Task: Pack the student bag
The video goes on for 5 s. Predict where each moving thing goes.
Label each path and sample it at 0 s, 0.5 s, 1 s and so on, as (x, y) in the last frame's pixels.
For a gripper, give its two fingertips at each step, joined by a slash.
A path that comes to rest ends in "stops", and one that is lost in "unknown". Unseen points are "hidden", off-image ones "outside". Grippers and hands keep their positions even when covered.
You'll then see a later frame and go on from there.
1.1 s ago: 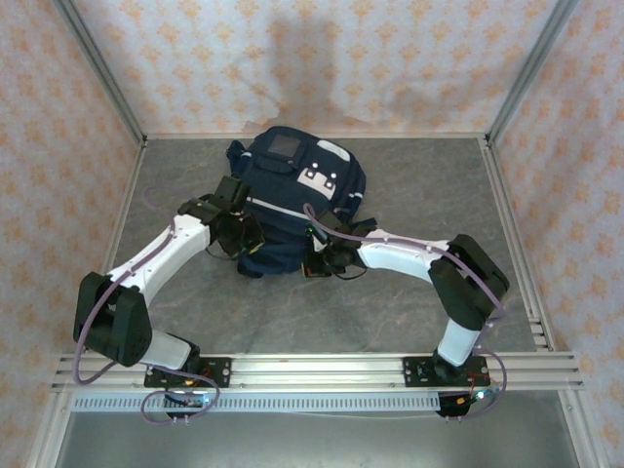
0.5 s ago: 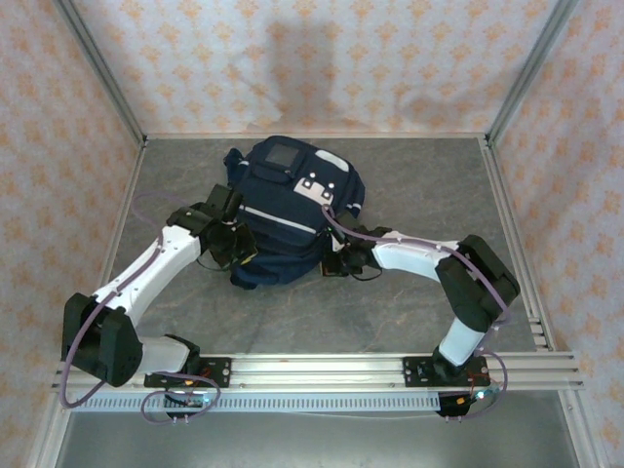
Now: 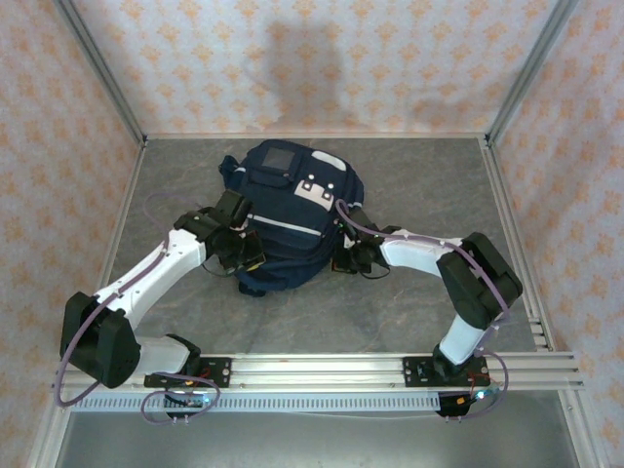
navy blue backpack: (292, 214) (293, 216) (293, 220) (294, 222) (302, 233) (306, 240) stops
robot's left gripper: (259, 262)/(259, 262) (269, 264)/(269, 264) (282, 270)/(282, 270) (286, 274)/(286, 274) (302, 289)/(302, 289) (286, 294)/(317, 296) (199, 226)/(240, 226) (170, 247)/(207, 242) (176, 226)/(211, 220) (182, 224)/(217, 220) (190, 218)/(224, 215)
robot's right gripper: (337, 266)/(337, 266) (343, 260)/(343, 260) (347, 253)/(353, 255) (367, 236)/(384, 242) (381, 230)/(400, 236) (381, 231)/(404, 235) (398, 204)/(437, 206) (385, 196)/(422, 194) (413, 208)/(450, 212) (430, 228)/(462, 238) (425, 205)/(457, 214)

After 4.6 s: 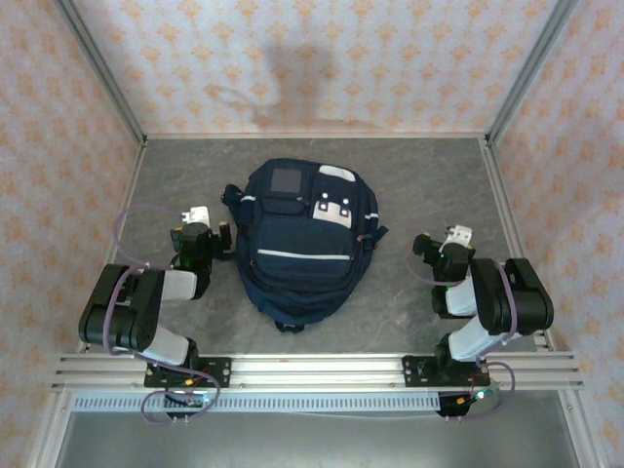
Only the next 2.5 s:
robot's left gripper: (185, 227)/(220, 224) (190, 218)/(224, 216) stops
robot's right gripper: (427, 231)/(459, 241) (425, 208)/(457, 217) (413, 214)/(445, 218) (421, 213)/(453, 221) stops

